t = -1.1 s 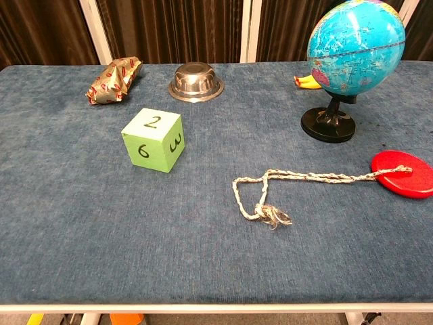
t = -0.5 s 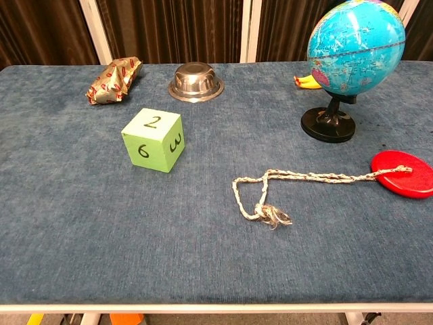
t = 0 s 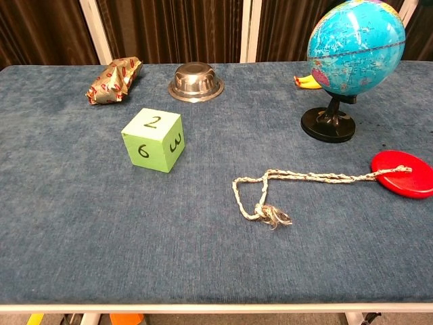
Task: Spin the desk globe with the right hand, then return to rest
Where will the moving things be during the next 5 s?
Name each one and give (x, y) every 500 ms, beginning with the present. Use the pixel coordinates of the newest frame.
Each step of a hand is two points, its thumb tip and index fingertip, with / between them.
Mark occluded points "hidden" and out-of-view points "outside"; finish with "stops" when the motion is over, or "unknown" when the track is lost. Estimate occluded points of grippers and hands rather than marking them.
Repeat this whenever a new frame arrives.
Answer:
right robot hand: outside (393, 103)/(351, 30) (397, 111)/(357, 44) outside outside outside (413, 102)/(380, 32) outside outside (410, 113)/(374, 43) (428, 114)/(394, 49)

